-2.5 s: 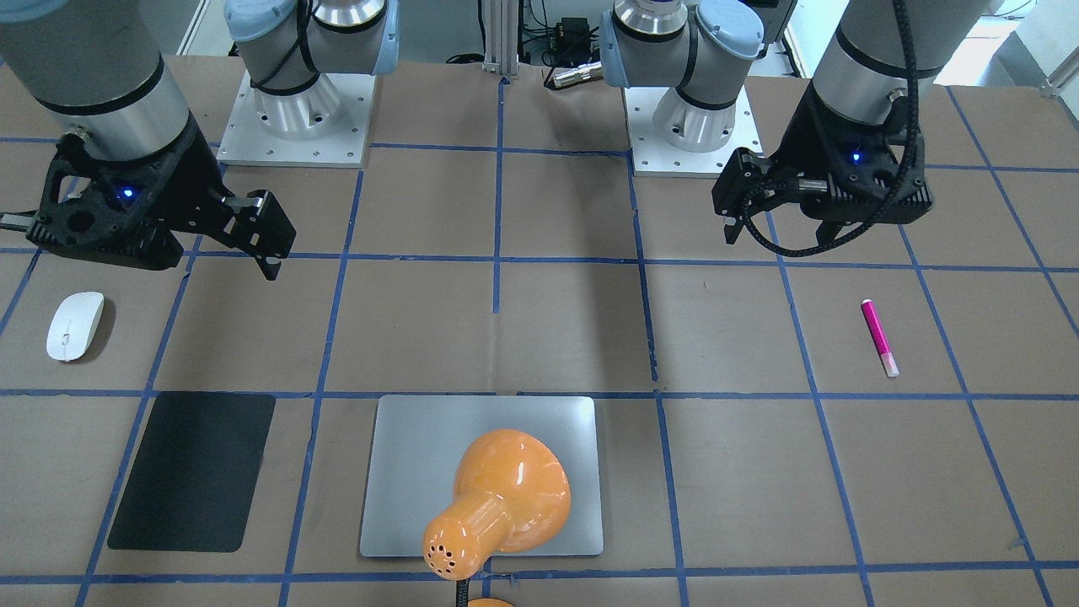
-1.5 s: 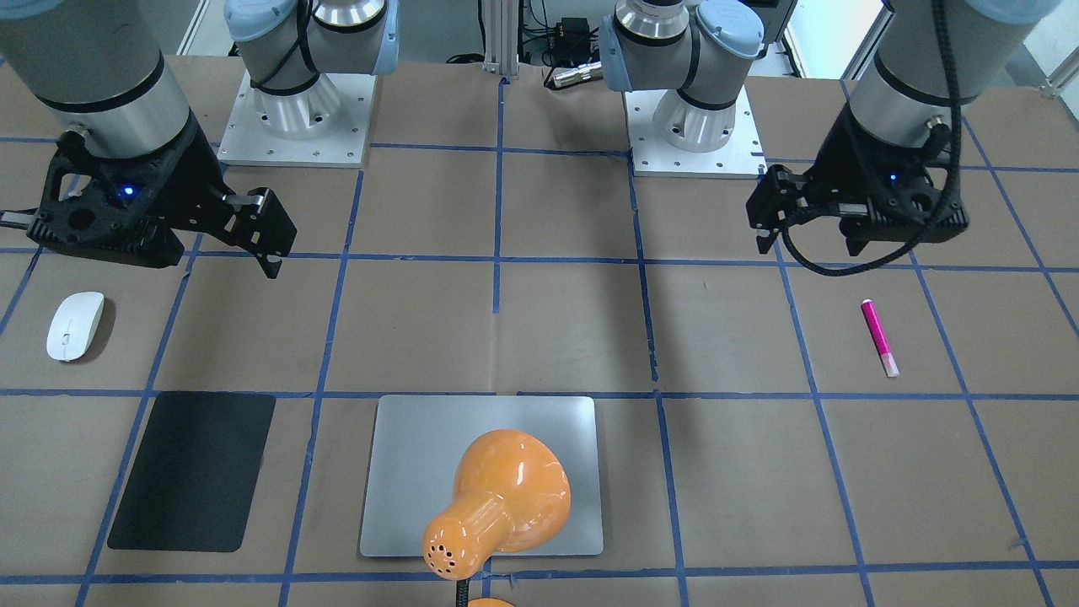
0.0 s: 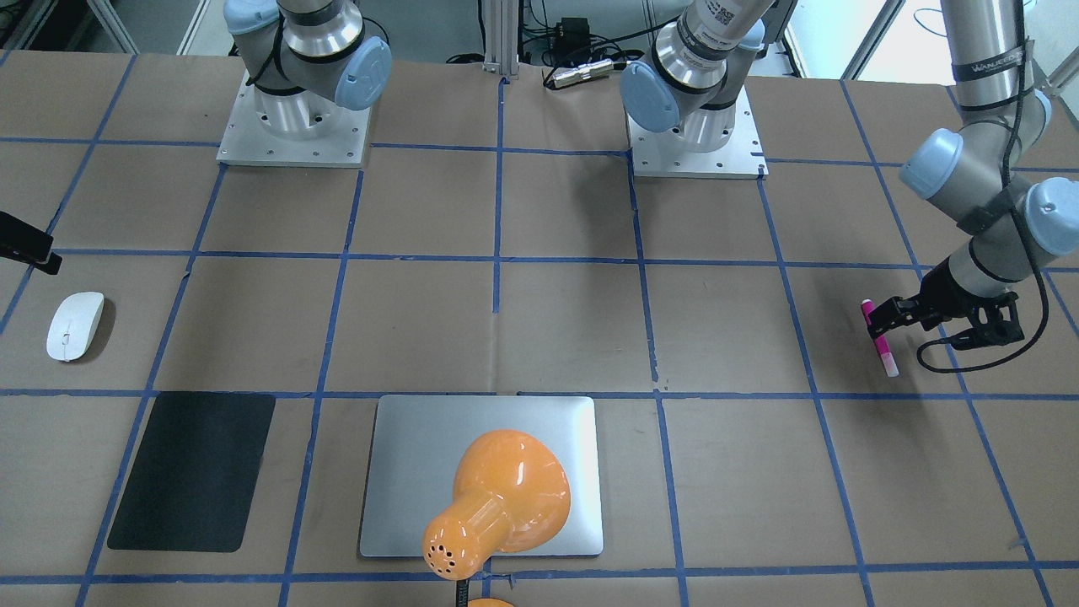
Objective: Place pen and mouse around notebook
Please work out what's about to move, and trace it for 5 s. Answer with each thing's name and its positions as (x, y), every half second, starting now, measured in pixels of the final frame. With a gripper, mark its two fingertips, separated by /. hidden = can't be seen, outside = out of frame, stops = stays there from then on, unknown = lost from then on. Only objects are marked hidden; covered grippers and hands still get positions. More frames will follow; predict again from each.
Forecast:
pink pen: (878, 337) (879, 336) (879, 334) (880, 332) (786, 326) (652, 316) (577, 315) (519, 316) (485, 316) (494, 315) (494, 315)
white computer mouse: (74, 325) (74, 325) (74, 325) (74, 325) (54, 333) (63, 408) (106, 444) (156, 468) (190, 484) stops
robot's left gripper: (920, 327)/(872, 334) (897, 335)/(864, 340) (892, 339)/(883, 340) (880, 334)/(871, 336) (790, 324)/(781, 329) (653, 316)/(647, 324) (543, 309)/(540, 318) (490, 315)/(489, 325) (483, 314)/(482, 324) (502, 307)/(499, 331) (509, 291)/(496, 343)
robot's right gripper: (56, 267)/outside (88, 295)/(23, 293) (105, 316)/(45, 315) (105, 318)/(55, 318) (86, 325)/(45, 325) (90, 389)/(44, 390) (174, 463)/(128, 463) (213, 477)/(169, 474) (223, 473)/(169, 470) (224, 437)/(150, 434) (290, 335)/(209, 330)

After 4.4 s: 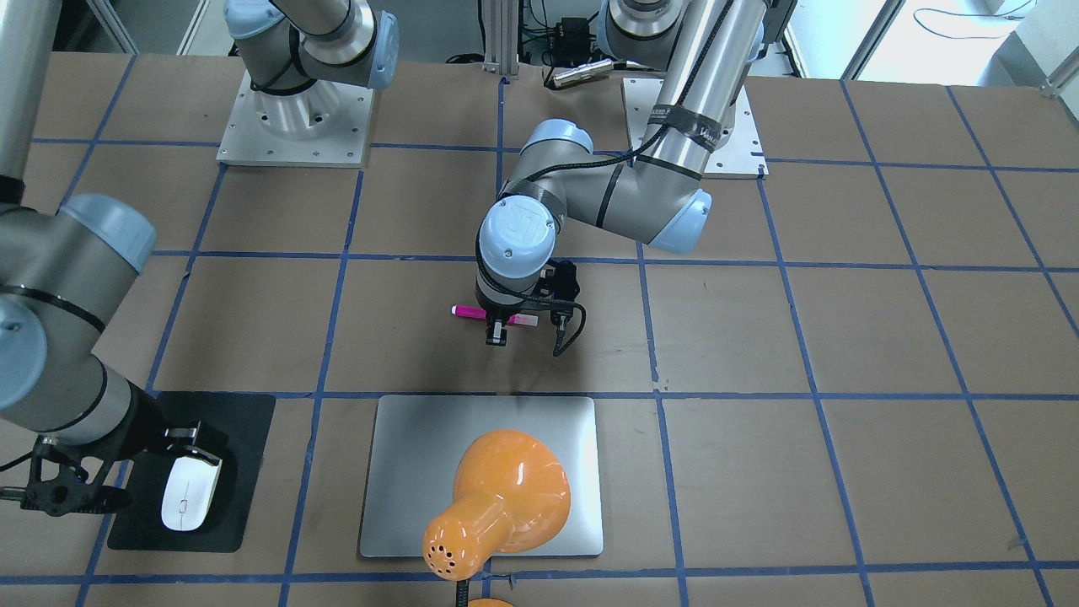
robot's left gripper: (497, 311)/(495, 326) (506, 296)/(498, 344) (546, 293)/(514, 341) (669, 276)/(620, 313) (774, 241)/(704, 256) (817, 238)/(736, 240) (803, 232)/(721, 228) (804, 237)/(721, 230) (826, 225)/(738, 218) (825, 238)/(739, 232) (825, 237)/(740, 231)
robot's right gripper: (220, 454)/(149, 451) (274, 365)/(193, 361) (307, 254)/(225, 243) (302, 233)/(218, 221) stops

